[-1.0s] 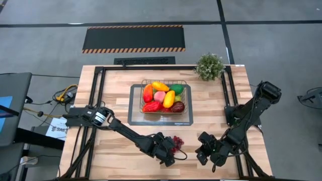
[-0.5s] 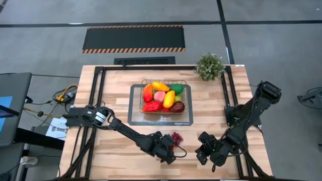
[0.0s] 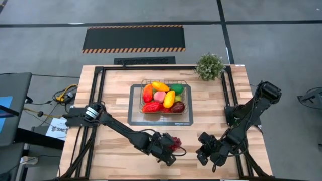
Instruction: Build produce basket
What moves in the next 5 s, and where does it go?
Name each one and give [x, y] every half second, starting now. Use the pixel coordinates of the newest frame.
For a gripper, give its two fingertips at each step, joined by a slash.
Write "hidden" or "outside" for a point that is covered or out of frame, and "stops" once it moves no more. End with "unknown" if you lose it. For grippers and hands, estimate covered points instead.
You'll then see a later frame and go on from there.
red grape bunch: [175, 144] [178, 127] [180, 100] [179, 93] [179, 96] [180, 99] stops
robot's left gripper: [171, 147]/[173, 151] [175, 132]/[178, 134] [178, 103]/[181, 105] [177, 95]/[180, 96] [177, 97]/[180, 98] [174, 97]/[181, 101] [176, 108]/[183, 113] [160, 86]/[164, 94] [131, 78]/[130, 89] [121, 82]/[120, 92] [127, 96]/[126, 104]
robot's right gripper: [196, 153]/[197, 153] [196, 153]/[197, 152] [196, 153]/[197, 152] [197, 152]/[197, 152] [197, 152]/[197, 152] [197, 152]/[197, 152] [195, 150]/[195, 150] [196, 127]/[196, 127] [213, 96]/[212, 95] [228, 80]/[227, 79] [208, 93]/[208, 92]

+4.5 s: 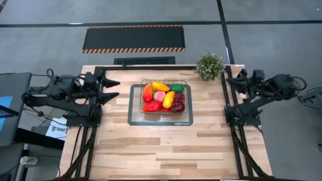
robot's left gripper: [121, 82]/[120, 92] [127, 96]/[126, 104] [127, 102]/[126, 109] stops
robot's right gripper: [228, 80]/[227, 79] [208, 93]/[208, 92] [204, 97]/[204, 96] [202, 98]/[202, 97] stops

